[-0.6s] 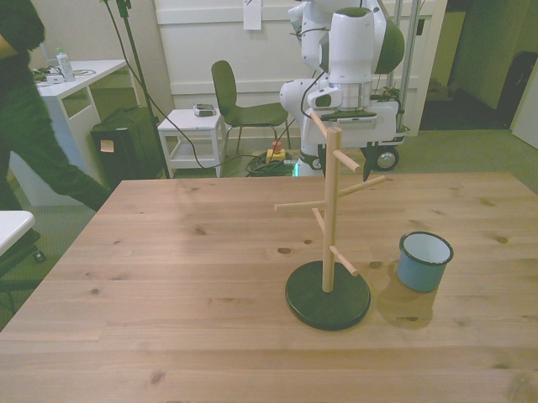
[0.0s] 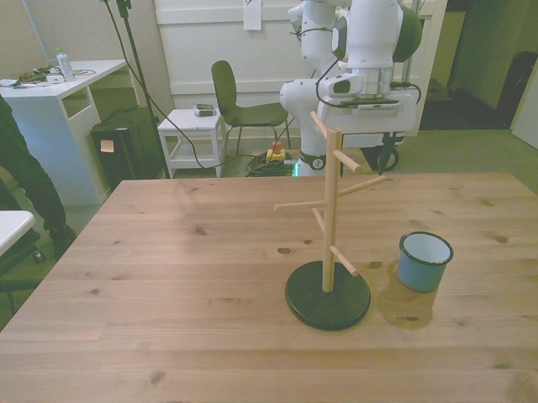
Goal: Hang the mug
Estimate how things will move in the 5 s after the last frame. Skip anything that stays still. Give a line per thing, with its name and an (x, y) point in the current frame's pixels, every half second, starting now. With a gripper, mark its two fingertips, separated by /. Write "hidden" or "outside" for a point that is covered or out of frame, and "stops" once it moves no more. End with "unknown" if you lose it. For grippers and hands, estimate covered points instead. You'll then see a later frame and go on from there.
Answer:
blue enamel mug: (424, 261) (424, 261) (424, 261) (424, 261) (424, 261) (424, 261) (424, 261) (423, 261) (415, 260) (401, 248) (395, 222)
gripper: (342, 173)/(378, 172) (374, 187)/(413, 186) (394, 203)/(434, 203) (418, 211)/(459, 213) (419, 228)/(460, 230) (421, 241)/(461, 242) (421, 248)/(461, 249) (424, 247)/(451, 248) (427, 247)/(434, 247) (421, 241)/(421, 241) (414, 210)/(415, 210)

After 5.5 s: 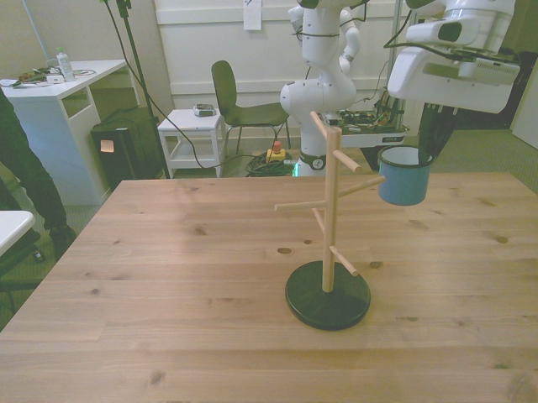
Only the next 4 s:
blue enamel mug: (405, 175) (426, 168) (430, 173) (420, 180) (399, 185) (390, 197) (381, 210) (373, 218) (369, 211)
wooden mug tree: (329, 239) (329, 239) (329, 239) (329, 239) (329, 239) (332, 239) (335, 238) (338, 237) (340, 235)
gripper: (425, 160)/(426, 160) (450, 151)/(450, 151) (453, 155)/(453, 155) (444, 162)/(444, 162) (423, 167)/(423, 167) (396, 169)/(397, 170) (385, 176)/(386, 176) (380, 174)/(389, 175) (402, 151)/(429, 155)

